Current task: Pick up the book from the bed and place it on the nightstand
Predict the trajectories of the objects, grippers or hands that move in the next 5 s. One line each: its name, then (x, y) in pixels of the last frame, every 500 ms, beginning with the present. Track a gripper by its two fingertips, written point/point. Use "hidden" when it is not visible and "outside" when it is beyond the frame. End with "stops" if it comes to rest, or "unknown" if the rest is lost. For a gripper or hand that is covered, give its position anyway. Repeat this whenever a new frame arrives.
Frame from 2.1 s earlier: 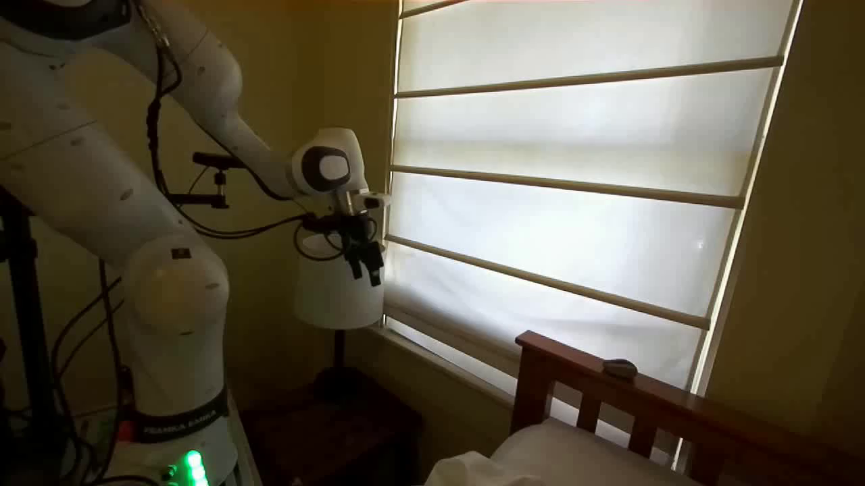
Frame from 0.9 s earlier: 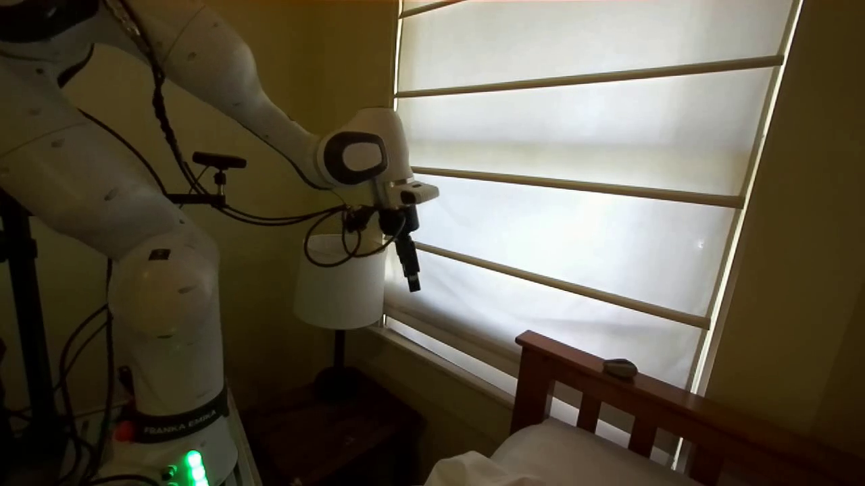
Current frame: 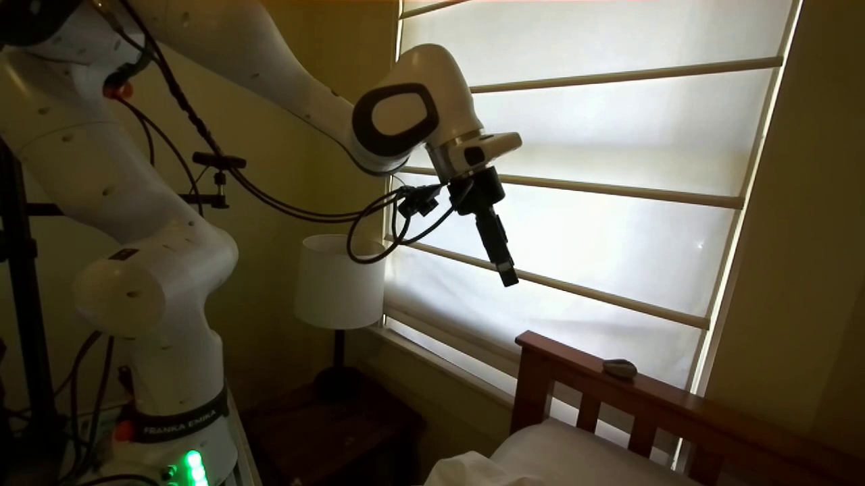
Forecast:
gripper: (513, 282)/(510, 267) (502, 341)/(500, 329) (497, 406)/(497, 396) (501, 399)/(492, 392) (549, 419)/(520, 427) (570, 429)/(535, 443) (610, 456)/(562, 481) (622, 473)/outside outside outside outside

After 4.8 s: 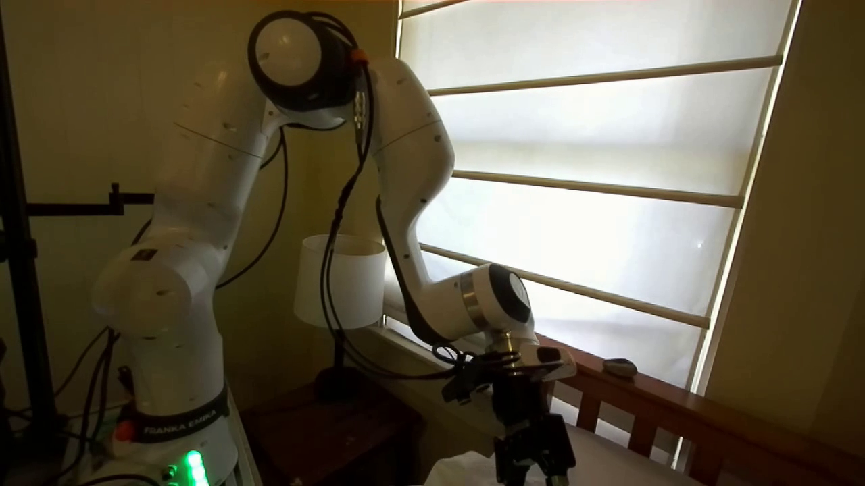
gripper: outside outside (588, 478)/outside (591, 485)/outside outside outside outside outside outside outside outside

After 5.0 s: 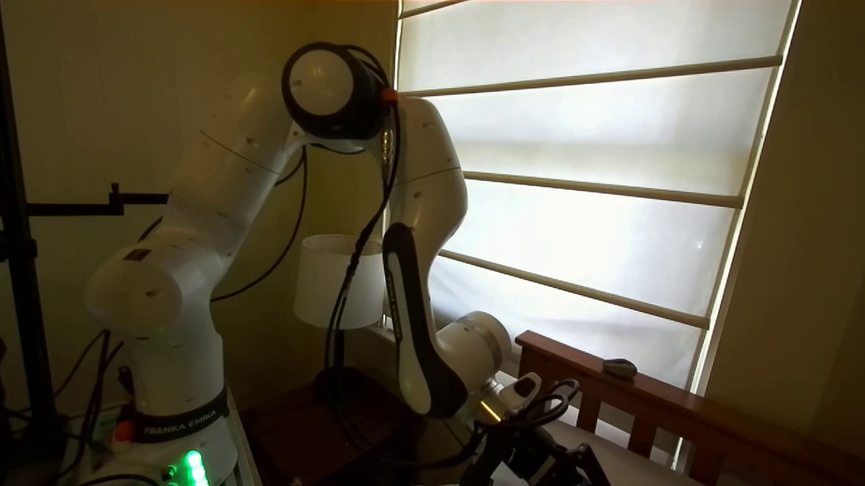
white paperback book: hidden hidden (581, 482) (599, 476) (618, 470) (612, 476) (605, 481) (595, 482) stops
gripper: outside outside (580, 485)/(564, 485) (585, 469)/(569, 470) (598, 430)/(585, 434) (597, 443)/(583, 447) (594, 460)/(580, 464) (563, 432)/(529, 438) (574, 428)/(527, 438) (579, 440)/(530, 455) (586, 465)/(537, 481)

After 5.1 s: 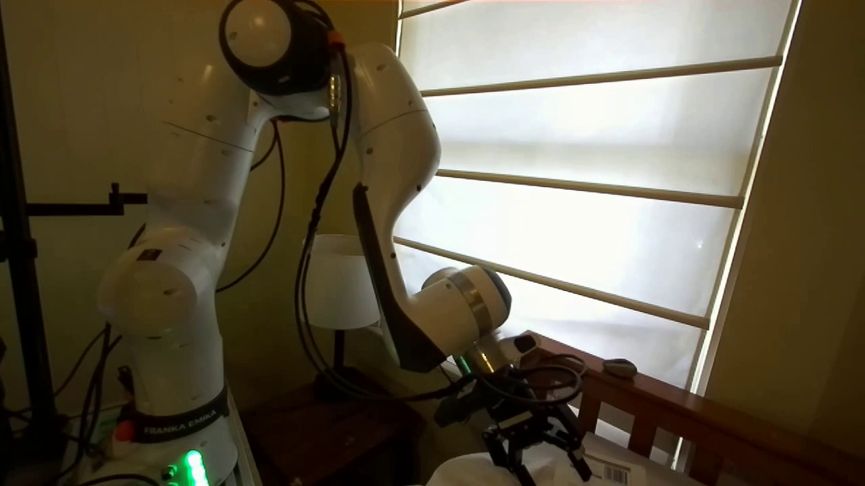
white paperback book: (595, 482) (595, 482) (603, 484) (613, 485) (618, 485) (621, 485) (623, 485) (624, 485) (624, 485) hidden hidden
gripper: (585, 475)/outside outside outside outside outside outside outside (642, 479)/(598, 483) outside outside outside

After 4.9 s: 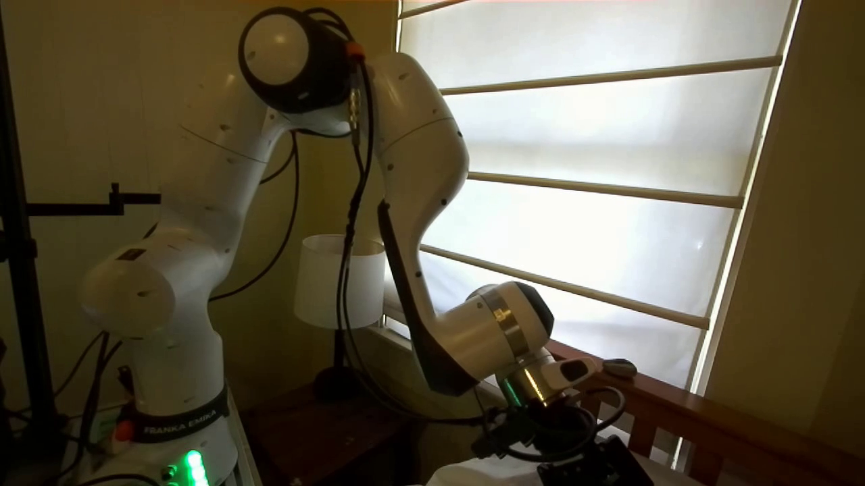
white paperback book: hidden (635, 484) (631, 482) (606, 464) (581, 446) (558, 425) (541, 397) (525, 369) (503, 340) (473, 309) (436, 302)
gripper: outside outside outside outside (576, 472)/(564, 474) (528, 436)/(518, 437) (520, 415)/(509, 416) (519, 384)/(509, 385) (483, 334)/(473, 333) (461, 287)/(450, 289) (440, 296)/(430, 295)

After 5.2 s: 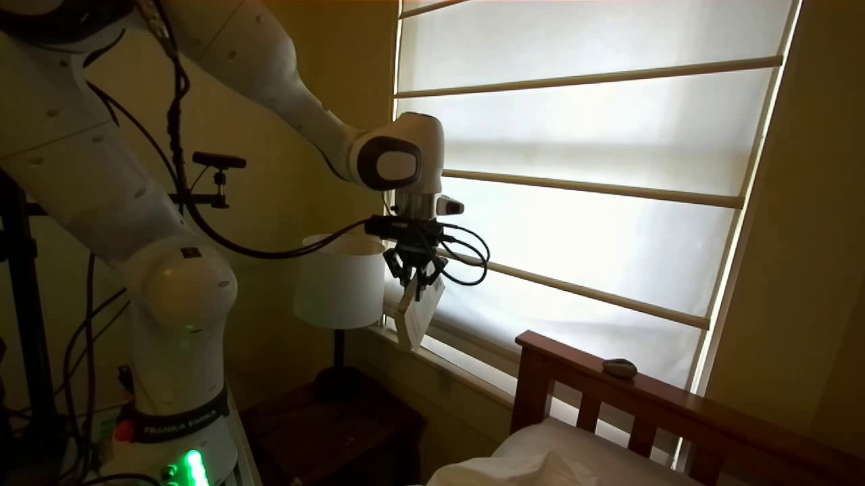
white paperback book: (419, 304) (374, 311) (367, 324) (369, 338) (371, 353) (372, 368) (373, 382) (371, 394) (369, 406) (358, 410) (354, 410)
gripper: (419, 299)/(409, 297) (366, 307)/(359, 302) (366, 311)/(359, 306) (369, 328)/(363, 322) (370, 345)/(365, 338) (373, 370)/(369, 363) (370, 377)/(366, 370) (367, 387)/(363, 380) (367, 404)/(364, 396) (360, 414)/(356, 407) (358, 416)/(355, 409)

